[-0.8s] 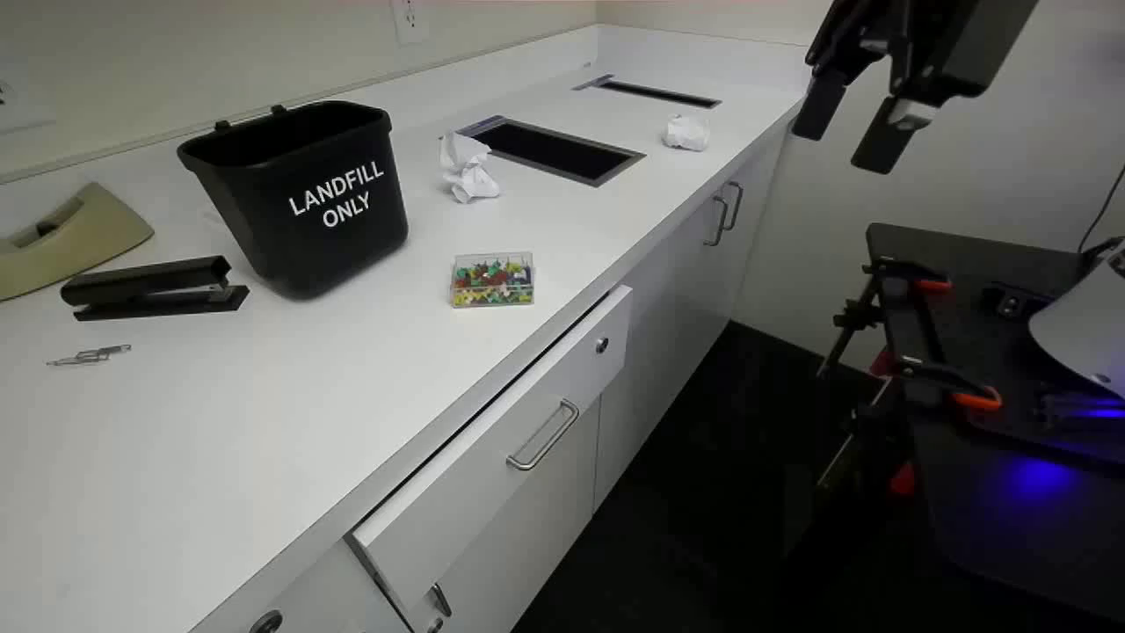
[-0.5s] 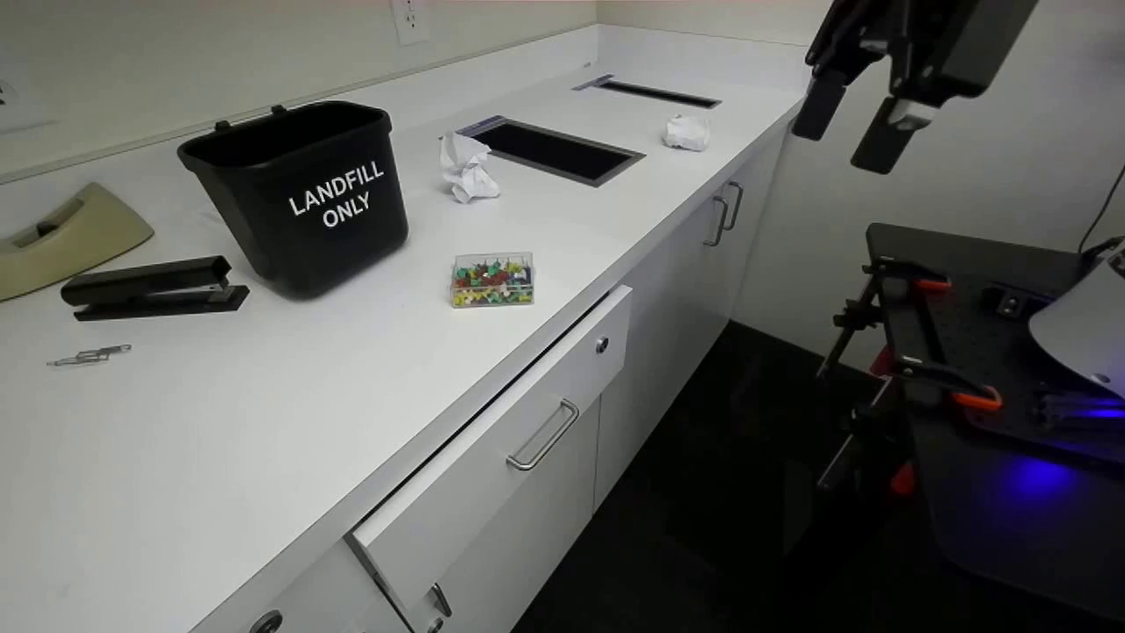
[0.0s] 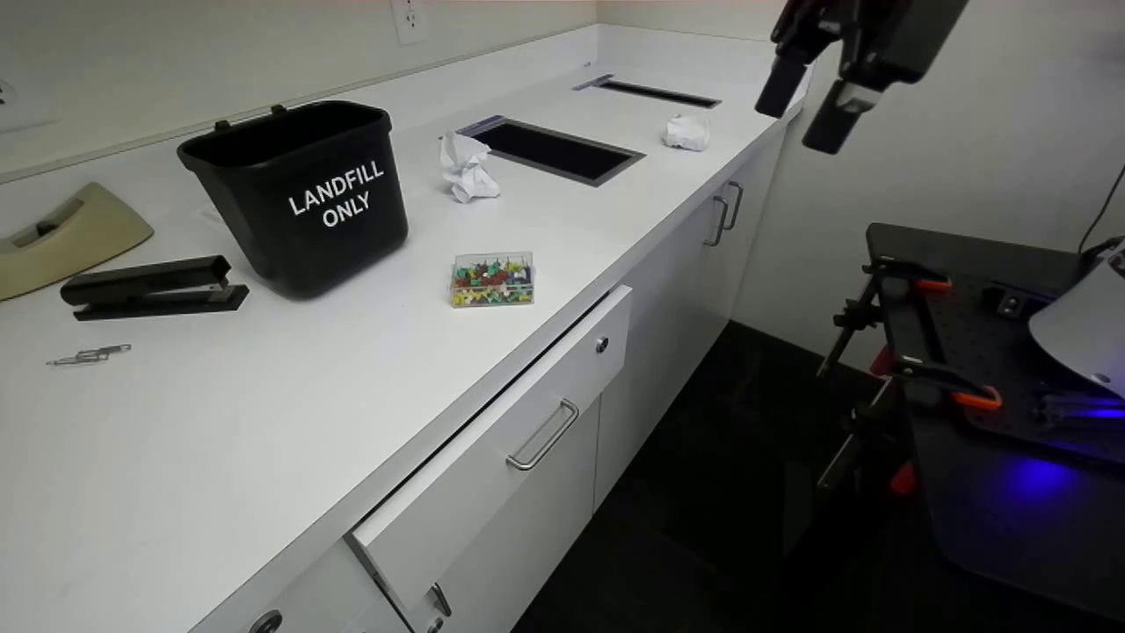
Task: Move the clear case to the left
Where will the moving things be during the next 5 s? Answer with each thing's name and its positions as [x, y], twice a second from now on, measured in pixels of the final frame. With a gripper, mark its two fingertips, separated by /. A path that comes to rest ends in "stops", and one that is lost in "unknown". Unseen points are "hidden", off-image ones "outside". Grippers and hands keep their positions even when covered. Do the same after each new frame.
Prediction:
clear case of colorful push pins: [492, 280] [492, 280] [492, 280] [492, 280] [492, 280] [492, 280] [492, 280] [490, 278] [483, 277] [464, 281] [428, 291]
gripper: [763, 114]/[809, 146] [643, 128]/[657, 167] [587, 195]/[592, 241] [579, 196]/[584, 243] [542, 214]/[543, 261] [521, 236]/[519, 282] [505, 241]/[504, 289] [493, 256]/[493, 297] [485, 258]/[486, 297] [470, 260]/[481, 300] [414, 271]/[441, 308]

